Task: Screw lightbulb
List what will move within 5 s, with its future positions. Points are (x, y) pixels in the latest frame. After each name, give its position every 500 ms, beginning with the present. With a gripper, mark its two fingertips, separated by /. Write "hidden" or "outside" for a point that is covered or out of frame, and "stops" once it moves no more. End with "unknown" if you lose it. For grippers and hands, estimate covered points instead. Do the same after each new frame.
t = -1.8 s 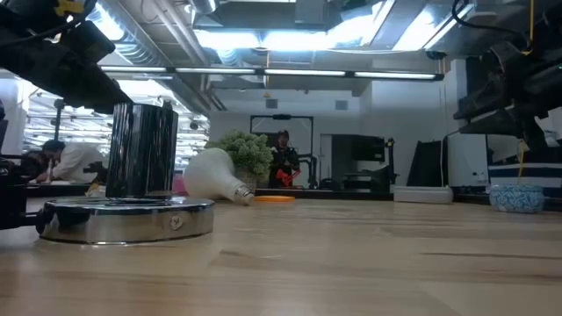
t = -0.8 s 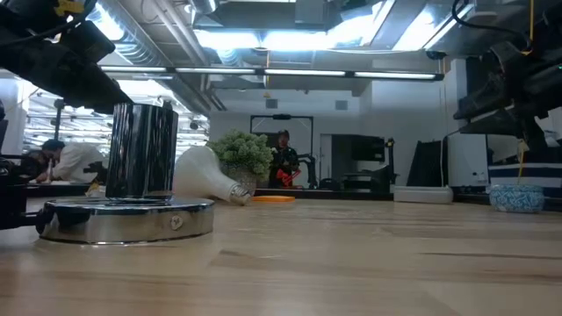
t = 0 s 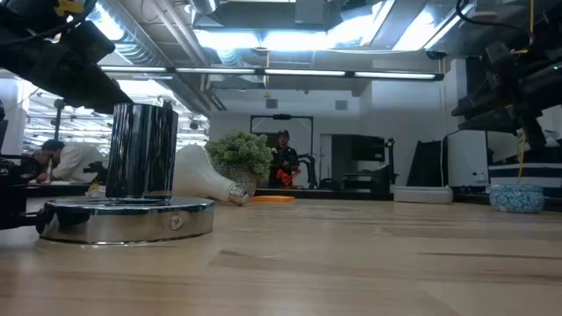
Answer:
robot's right gripper: (452, 115)/(459, 127) (444, 88)/(447, 103) (426, 36)/(421, 53) (360, 64)/(359, 79) (270, 118)/(276, 124) (232, 137)/(242, 140) (230, 145)/(240, 148) (207, 159)/(225, 166) (210, 170)/(230, 175) (210, 188)/(231, 190) (211, 190)/(222, 192)

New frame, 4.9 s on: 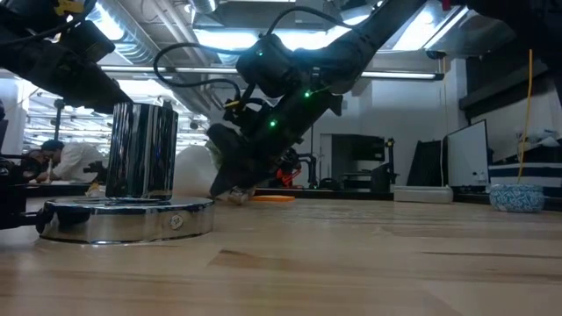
white lightbulb: (203, 176) (191, 169) (187, 158) (183, 129) (182, 110) (171, 94) (152, 59) (146, 35) (143, 23) hidden hidden
robot's left gripper: (144, 116)/(139, 112) (144, 116)/(139, 112) (144, 115)/(139, 112) (144, 116)/(139, 112) (144, 116)/(139, 112) (144, 115)/(139, 112) (144, 115)/(139, 112) (144, 116)/(139, 112) (146, 112)/(142, 106) (149, 93)/(144, 76) (129, 80)/(116, 57)
robot's right gripper: (215, 192)/(226, 193) (209, 179)/(221, 182) (205, 169)/(216, 174) (201, 131)/(211, 140) (201, 117)/(211, 127) (196, 110)/(205, 122) (175, 48)/(178, 69) (175, 47)/(178, 68) (176, 35)/(176, 57) outside/(170, 22) outside

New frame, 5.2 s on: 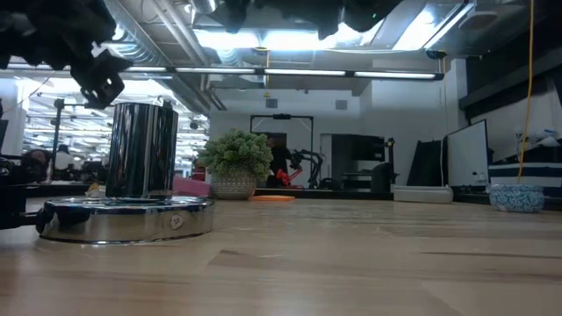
chrome lamp base with socket: (133, 183) (133, 183) (133, 183) (152, 183) (229, 183) (246, 183) stops
bundled black power cord: (4, 204) (4, 204) (4, 204) (38, 206) (167, 198) (211, 194) stops
robot's left gripper: (130, 66)/(115, 40) (107, 109)/(93, 78) (74, 108)/(44, 56) (152, 178)/(131, 140) (247, 171)/(249, 158) (274, 121)/(271, 98) (254, 3)/outside outside (203, 6)/outside (197, 81)/(192, 57) (219, 108)/(219, 86)
robot's right gripper: outside outside outside outside outside outside outside outside outside (285, 19)/(282, 32) (261, 26)/(260, 39)

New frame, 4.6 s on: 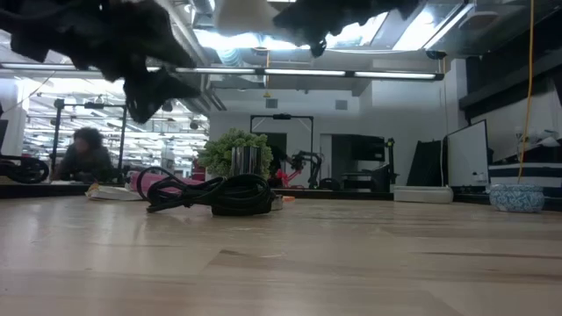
white lightbulb: (249, 11) (237, 16) (234, 11) (227, 0) (230, 0) (232, 0) hidden hidden hidden hidden (244, 0)
robot's left gripper: (196, 98)/(193, 75) (228, 91)/(227, 69) (243, 53)/(242, 31) (244, 11)/outside outside outside outside outside outside outside outside
robot's right gripper: (272, 24)/(270, 37) (261, 26)/(260, 40) (257, 17)/(257, 32) outside/(250, 3) outside outside outside outside outside outside outside

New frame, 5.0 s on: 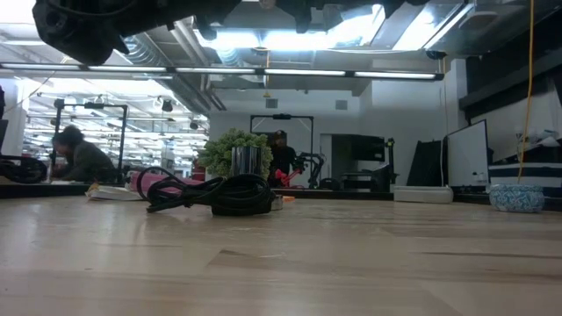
white lightbulb: (244, 0) (244, 0) (241, 0) hidden hidden hidden hidden hidden hidden (362, 154) (514, 165)
robot's left gripper: outside outside outside outside outside outside outside outside (235, 19)/(237, 3) (251, 74)/(258, 62) (252, 70)/(257, 57)
robot's right gripper: outside outside outside/(252, 4) outside/(256, 5) outside/(293, 4) (402, 9)/(386, 33) (430, 45)/(402, 59) (398, 92)/(387, 114) (367, 124)/(364, 145) (324, 70)/(322, 97) outside/(385, 9)

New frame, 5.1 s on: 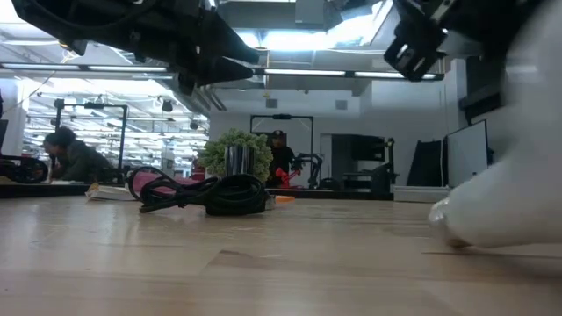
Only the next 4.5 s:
white lightbulb: (544, 167) (270, 167) (275, 168) (279, 170) (283, 171) (358, 177) (351, 167) (310, 171) (313, 175) (308, 176)
robot's left gripper: (252, 70)/(257, 57) (250, 60)/(253, 42) outside (195, 72)/(193, 18) (260, 114)/(269, 46) (295, 154)/(312, 125) (301, 140)/(318, 113) (298, 143)/(315, 117) (289, 160)/(306, 141) (278, 173)/(296, 159)
robot's right gripper: outside/(393, 4) (481, 2)/(435, 67) (423, 125)/(405, 156) (371, 187)/(365, 207) (376, 190)/(368, 211) (395, 192)/(380, 218) (378, 177)/(371, 209) (340, 156)/(347, 190) (335, 164)/(344, 190) (354, 179)/(363, 186)

